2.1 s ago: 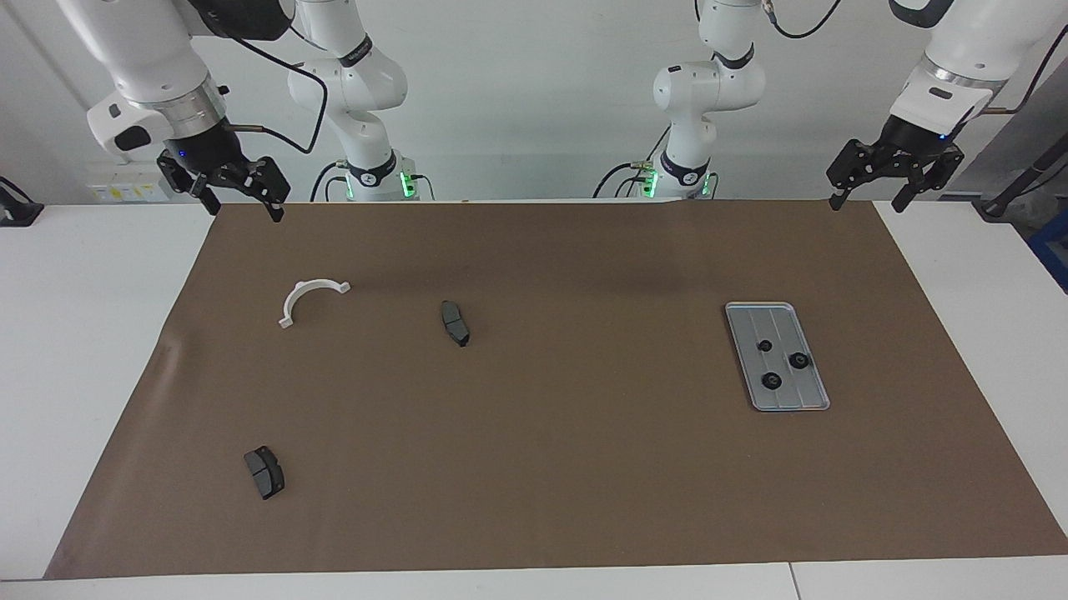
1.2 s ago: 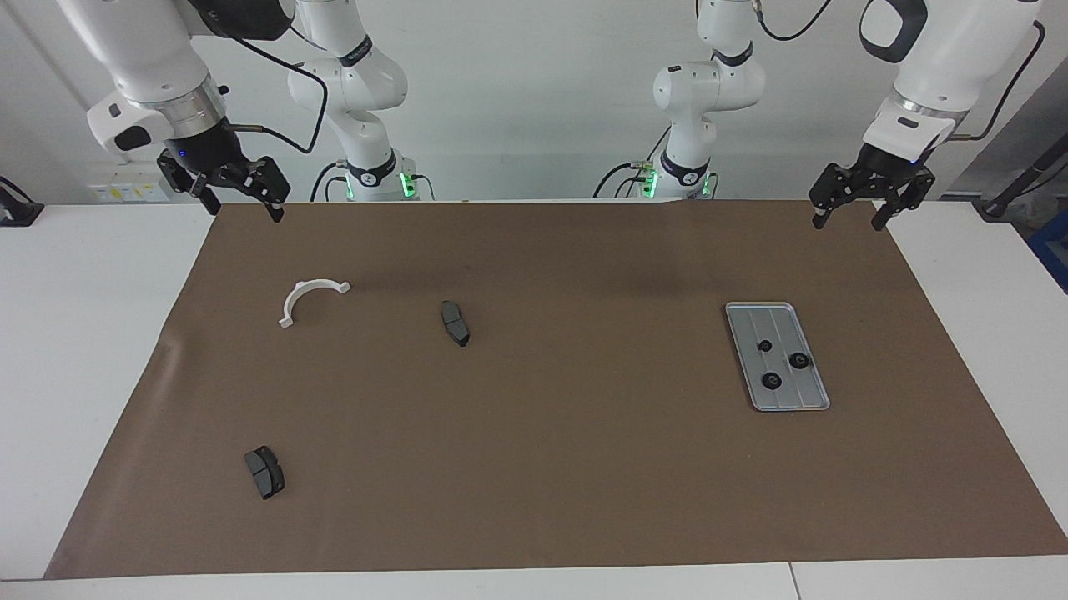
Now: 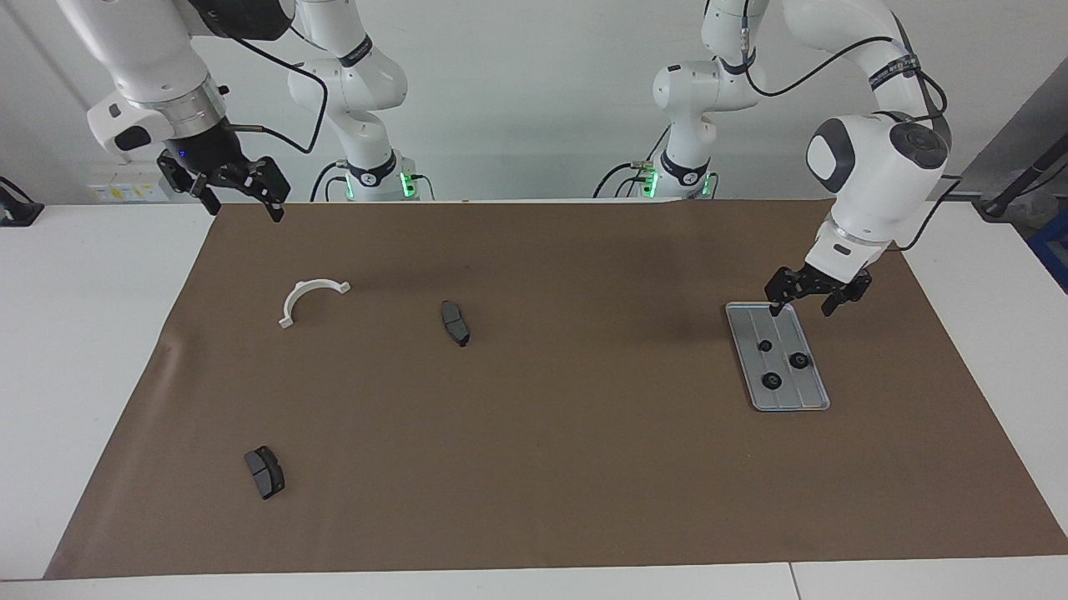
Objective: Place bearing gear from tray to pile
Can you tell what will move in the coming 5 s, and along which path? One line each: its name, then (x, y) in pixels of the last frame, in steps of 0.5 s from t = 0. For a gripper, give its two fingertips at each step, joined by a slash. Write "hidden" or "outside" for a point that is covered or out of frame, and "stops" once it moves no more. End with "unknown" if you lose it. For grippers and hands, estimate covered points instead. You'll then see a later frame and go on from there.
small black bearing gear: (764, 345) (764, 345) (764, 345) (764, 345) (764, 345) (764, 345) (764, 345) (764, 345) (766, 344) (755, 344) (694, 342)
robot's left gripper: (777, 314)/(825, 313) (765, 328)/(810, 325) (757, 345)/(800, 341) (753, 355)/(791, 351) (752, 353)/(785, 349) (750, 350)/(781, 346) (755, 349)/(775, 346) (757, 349)/(773, 347) (760, 349)/(771, 347) (768, 348)/(779, 347) (686, 346)/(697, 342)

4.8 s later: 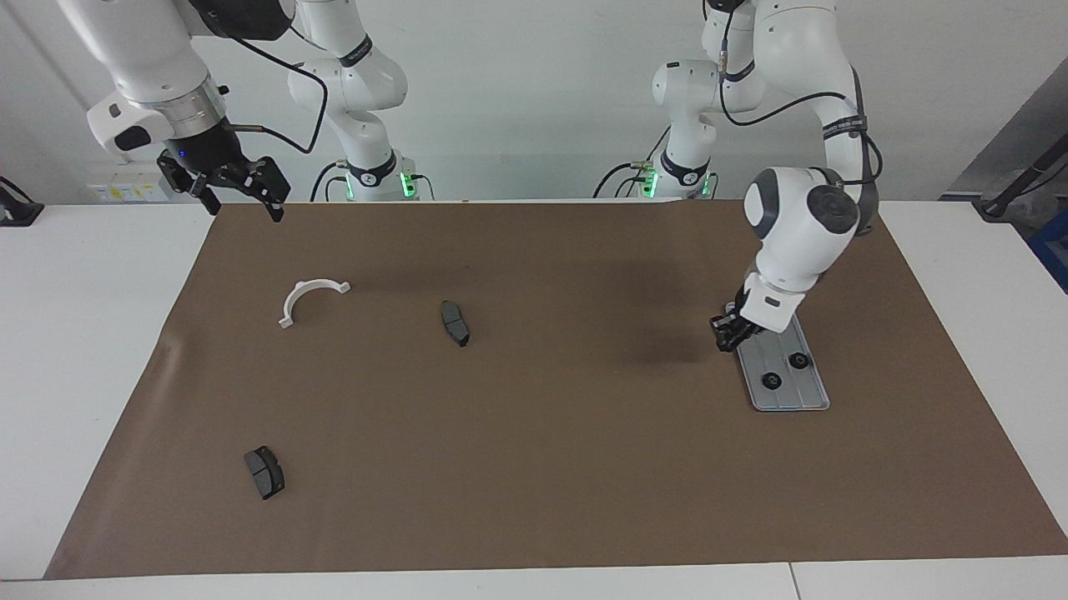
small black bearing gear: (726, 347) (634, 333) (581, 331) (554, 345) stops
robot's left gripper: (724, 349)/(735, 347) (631, 334)/(642, 331) (576, 334)/(587, 330) (552, 348)/(565, 343) (567, 360)/(591, 350) (680, 383)/(706, 374) (765, 380)/(792, 375) (768, 374)/(794, 371) (763, 376)/(788, 371) (762, 380)/(787, 375) (760, 382)/(780, 378)
robot's right gripper: (217, 211)/(276, 217) (217, 211)/(276, 217) (217, 211)/(276, 217) (217, 211)/(276, 217) (217, 211)/(276, 217) (266, 233)/(327, 233) (416, 285)/(472, 280) (524, 340)/(566, 332) (541, 356)/(567, 351) (542, 360)/(565, 355) (548, 360)/(559, 358)

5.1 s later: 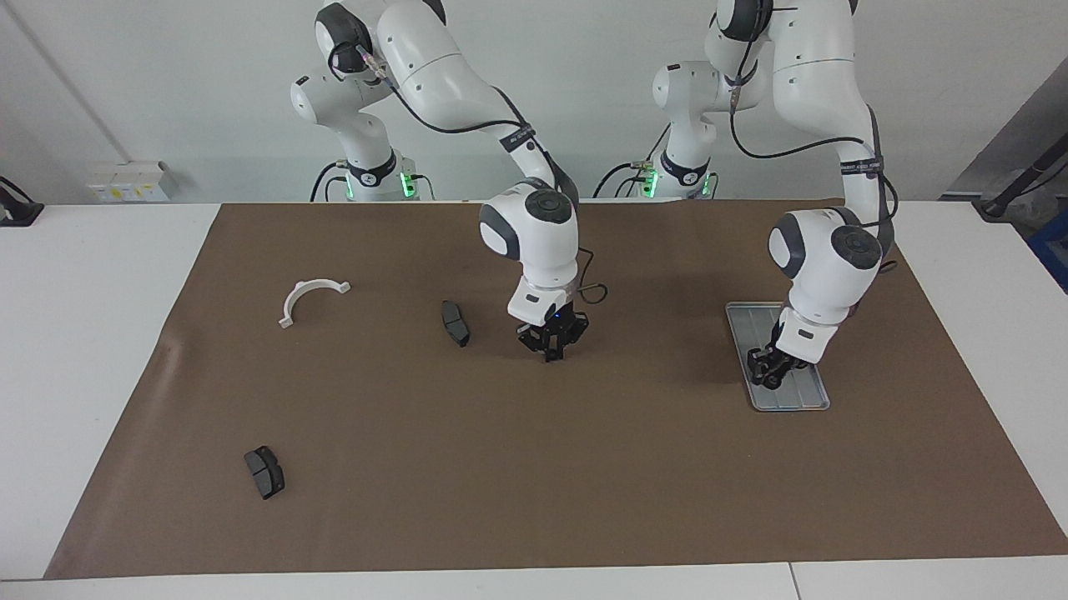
small black bearing gear: (554, 353) (496, 354) (407, 363) (315, 382) (312, 390) stops
black bearing gear: (771, 380) (771, 380) (761, 379) (736, 378) (628, 360) (564, 340) (544, 337) stops
robot's left gripper: (760, 383)/(780, 378) (763, 383)/(778, 379) (764, 382)/(779, 378) (730, 380)/(744, 376) (623, 364)/(637, 357) (555, 344)/(568, 338) (530, 333)/(550, 325) (591, 363)/(618, 347) (721, 374)/(752, 361) (773, 367)/(805, 359) (786, 358)/(815, 348)
robot's right gripper: (547, 360)/(558, 358) (506, 359)/(518, 357) (387, 368)/(400, 366) (309, 386)/(322, 383) (305, 391)/(318, 389) (290, 397)/(330, 390) (264, 374)/(319, 365) (312, 335)/(368, 327) (429, 311)/(481, 304) (503, 325)/(550, 318) (523, 343)/(567, 340)

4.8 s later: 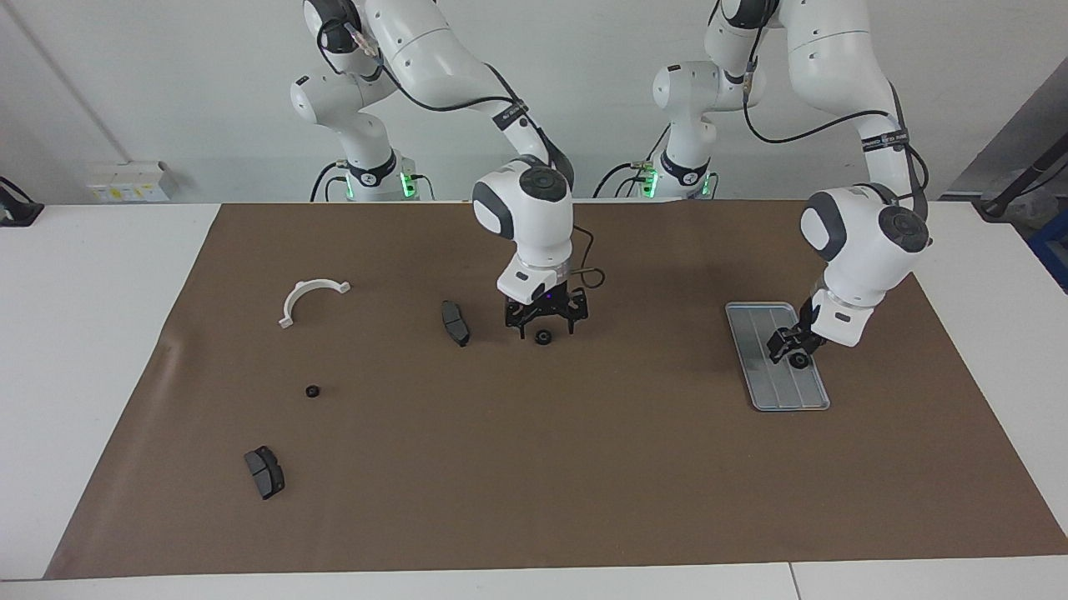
black bearing gear: (544, 337) (544, 337) (544, 337) (544, 337) (544, 337) (544, 337) (518, 337) (408, 344) (352, 347) stops
black bearing gear: (799, 360) (799, 360) (799, 360) (799, 360) (799, 360) (797, 361) (796, 362) (786, 367) (707, 363) (625, 347) (581, 340)
robot's left gripper: (777, 362)/(808, 353) (791, 360)/(817, 348) (793, 368)/(817, 354) (787, 370)/(808, 355) (787, 369)/(805, 356) (789, 368)/(803, 359) (792, 368)/(803, 360) (790, 372)/(800, 364) (708, 373)/(718, 364) (616, 352)/(627, 344) (567, 339)/(581, 332)
robot's right gripper: (523, 337)/(568, 332) (521, 342)/(564, 339) (524, 340)/(560, 337) (529, 343)/(564, 340) (530, 343)/(558, 341) (537, 344)/(553, 342) (522, 344)/(539, 343) (391, 350)/(410, 348) (327, 355)/(345, 352) (340, 349)/(357, 346) (329, 351)/(368, 344)

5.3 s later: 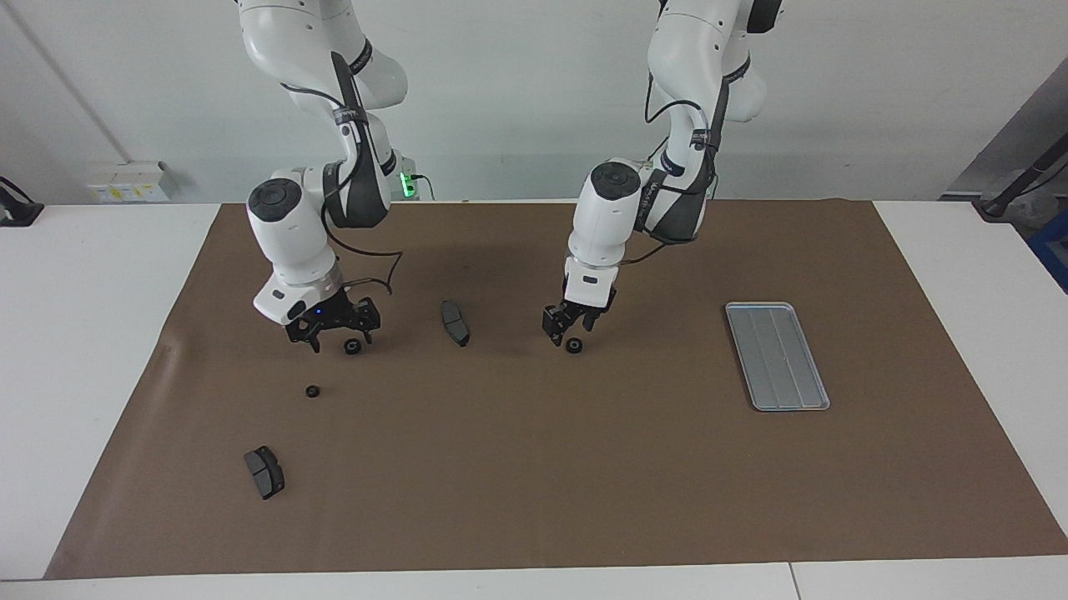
robot's left gripper: (557, 345)/(584, 331) (629, 349)/(665, 334) (743, 336)/(785, 328) (825, 308)/(874, 305) (839, 246)/(892, 246) (791, 236)/(848, 241) (795, 238)/(853, 242) (806, 244)/(865, 244) (812, 249)/(868, 247) (831, 248)/(886, 244) (817, 248)/(873, 247)
robot's right gripper: (319, 349)/(367, 341) (362, 326)/(413, 321) (462, 311)/(511, 307) (513, 317)/(560, 313) (546, 335)/(590, 330) (548, 347)/(591, 341) (553, 352)/(586, 347) (559, 348)/(589, 344) (561, 348)/(589, 344) stops

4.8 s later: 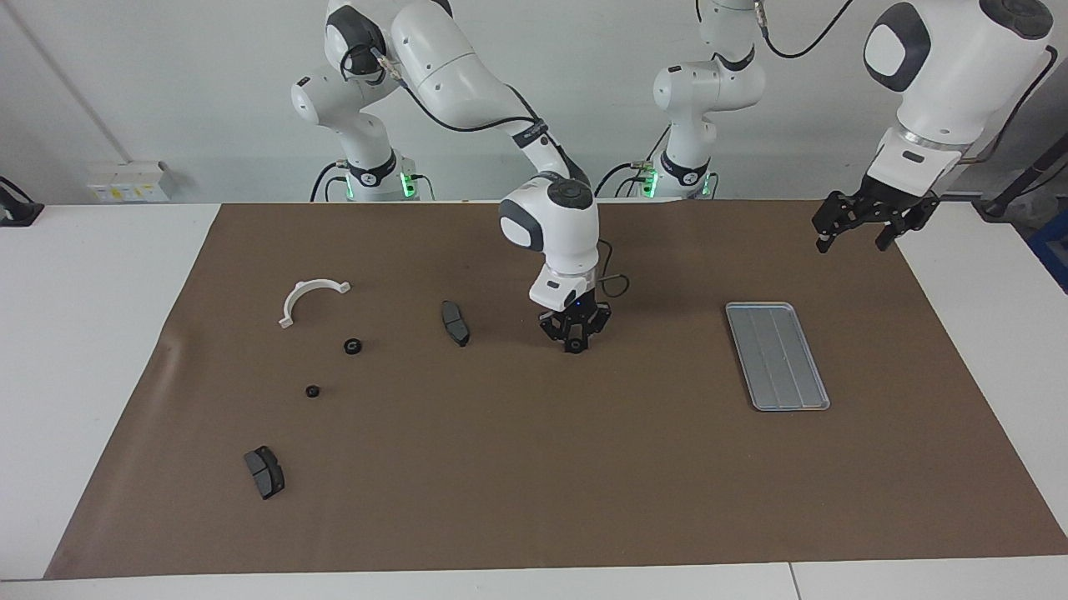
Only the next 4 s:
black bearing gear: (574, 345) (559, 345) (473, 352) (398, 379) (364, 391) stops
robot's right gripper: (568, 351)/(584, 348) (557, 350)/(574, 348) (458, 355)/(477, 355) (369, 384)/(388, 382) (358, 393)/(376, 391) (347, 395)/(375, 392) (312, 365)/(365, 366) (245, 280)/(302, 287) (222, 206)/(281, 214)

